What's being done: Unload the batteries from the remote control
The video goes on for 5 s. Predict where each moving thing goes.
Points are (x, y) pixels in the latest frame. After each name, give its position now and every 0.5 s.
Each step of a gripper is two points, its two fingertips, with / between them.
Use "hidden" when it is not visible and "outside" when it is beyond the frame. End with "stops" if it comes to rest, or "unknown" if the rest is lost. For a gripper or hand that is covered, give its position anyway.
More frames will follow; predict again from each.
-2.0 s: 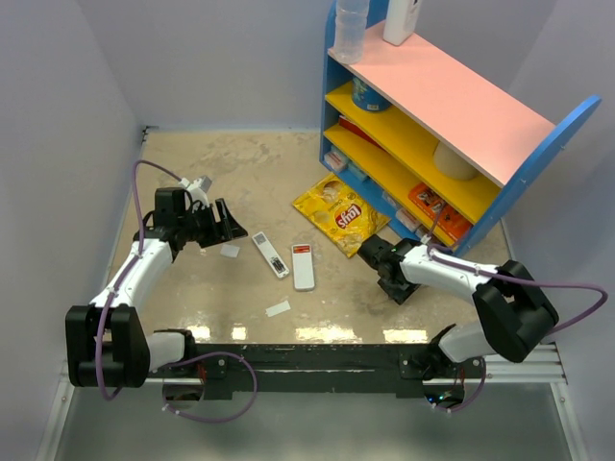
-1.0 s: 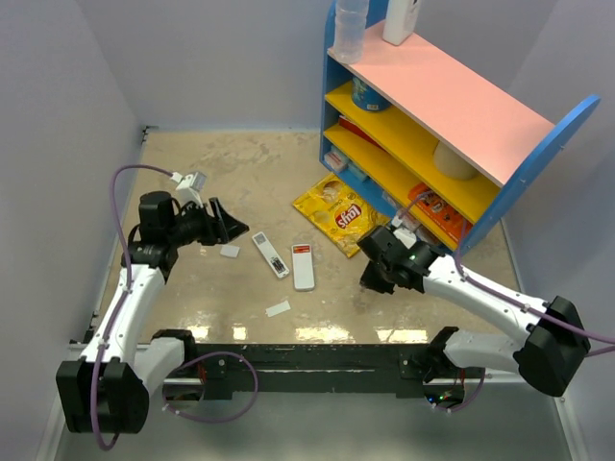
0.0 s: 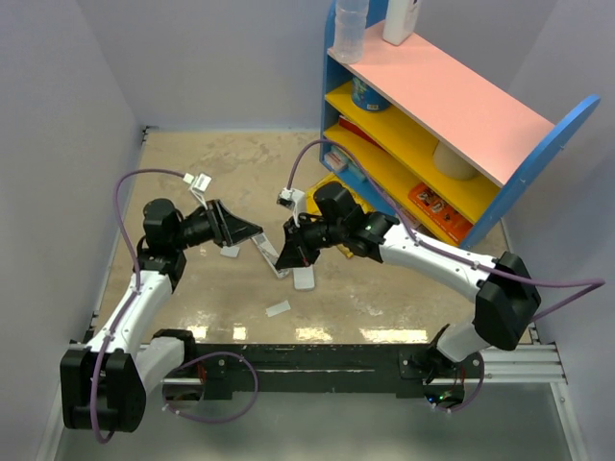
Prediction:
thin screwdriver: (280, 258) (254, 232) (251, 232) (249, 229) (247, 227) (249, 228) (249, 228) (251, 230) (251, 230) (267, 214) (283, 211)
robot's left gripper: (257, 228)/(262, 229) (259, 235)/(262, 235) (260, 233)/(260, 233) (251, 222)/(251, 222) (247, 220)/(247, 220) (245, 220)/(245, 220) (245, 219)/(245, 219) (246, 223)/(246, 223) (244, 223)/(244, 223) (248, 230)/(241, 218) (242, 219)/(251, 207)
robot's right gripper: (278, 263)/(279, 263) (273, 255)/(274, 254) (269, 253)/(273, 247) (264, 228)/(272, 215) (259, 234)/(267, 221) (255, 238)/(261, 229) (254, 235)/(261, 227) (254, 232)/(259, 226) (250, 233)/(256, 226) (255, 227)/(257, 225) (288, 208)/(291, 206)

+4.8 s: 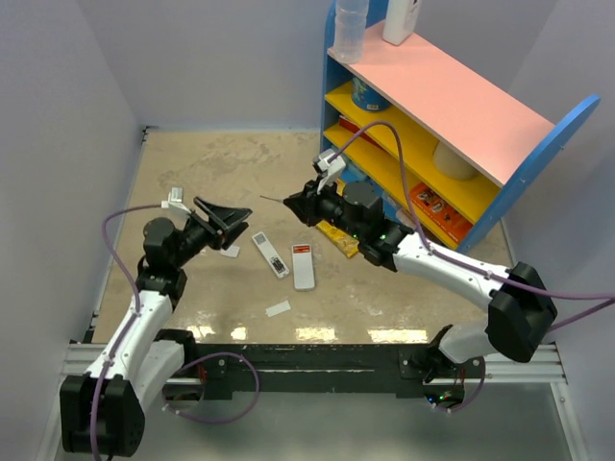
thin screwdriver: (280, 201) (289, 231) (293, 246) (291, 250) (284, 251) (274, 251) (274, 249) (273, 248) (273, 248) (283, 247) (286, 249)
robot's left gripper: (247, 224)/(250, 211) (242, 236)/(255, 225) (249, 244)/(259, 235) (256, 249)/(265, 241) (260, 251)/(268, 244) (262, 251)/(269, 245) stops
robot's right gripper: (285, 200)/(287, 198) (292, 232)/(294, 230) (293, 241)/(295, 238) (287, 249)/(288, 247) (285, 250)/(286, 248) (271, 252)/(273, 249) (271, 250)/(272, 248) (267, 247)/(269, 245) (256, 241)/(258, 239) (277, 239)/(279, 238) (281, 242)/(284, 241)

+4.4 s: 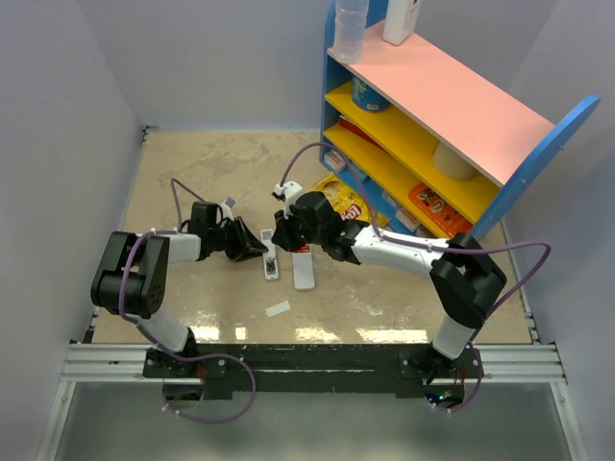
thin screwdriver: (283, 247) (286, 248) (289, 250) (292, 252) (292, 252) (292, 252) (297, 247) (294, 243) (287, 246) (285, 247) (280, 247)
small black battery: (269, 266) (269, 266) (269, 266) (269, 266) (278, 232) (293, 183) (304, 181) hidden (316, 179) stops
robot's right gripper: (275, 240)/(278, 238) (281, 242)/(284, 241) (290, 243)/(292, 242) (293, 241)/(295, 240) (287, 243)/(288, 242) (289, 242)/(291, 241) (299, 231)/(301, 230) (289, 229)/(292, 228) (284, 235)/(287, 233) (281, 241)/(283, 239) (272, 239)/(274, 237)

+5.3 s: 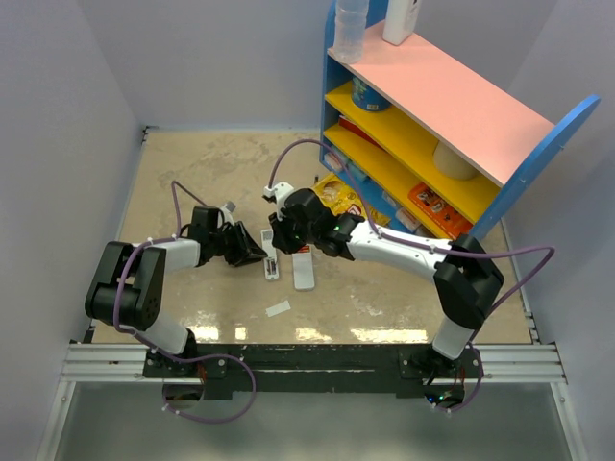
thin screwdriver: (278, 248) (273, 251) (280, 249) (283, 249) (285, 250) (288, 251) (278, 253) (290, 251) (293, 247) (296, 262) (275, 274)
robot's left gripper: (261, 258)/(266, 254) (263, 258)/(267, 254) (264, 257)/(268, 255) (264, 257)/(268, 255) (264, 258)/(268, 255) (264, 258)/(267, 255) (264, 258)/(267, 255) (263, 258)/(266, 256) (269, 271)/(272, 269) (271, 234)/(275, 232) (269, 225)/(275, 222)
robot's right gripper: (275, 243)/(277, 241) (265, 245)/(268, 243) (273, 239)/(275, 237) (274, 239)/(277, 237) (272, 240)/(275, 238) (287, 239)/(290, 237) (263, 245)/(266, 243) (288, 241)/(291, 240) (288, 232)/(291, 230) (291, 248)/(293, 246) (270, 259)/(272, 257)

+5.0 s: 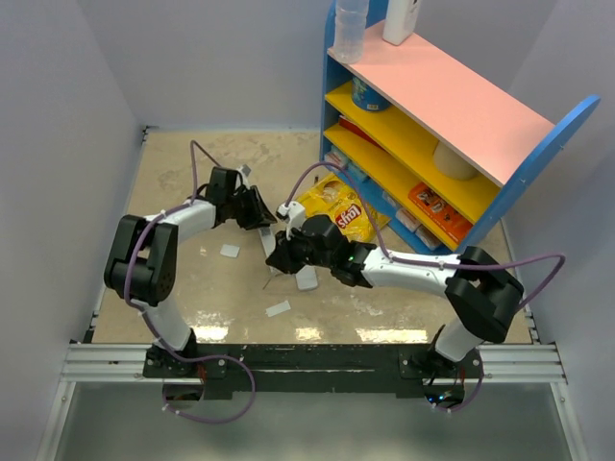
thin screwdriver: (274, 275) (281, 265) (291, 253) (297, 241) (294, 232) (291, 229) (288, 229) (286, 228) (291, 227) stops
robot's left gripper: (270, 224)/(276, 221) (270, 226)/(276, 224) (258, 240)/(264, 238) (262, 254)/(268, 251) (257, 256)/(264, 253) (260, 240)/(267, 237) (264, 240)/(269, 238) stops
robot's right gripper: (269, 260)/(271, 258) (275, 253)/(278, 251) (285, 244)/(288, 242) (298, 230)/(301, 229) (295, 221)/(298, 220) (285, 218)/(288, 216) (283, 216)/(286, 215) (282, 216)/(284, 215) (288, 217)/(290, 216) stops

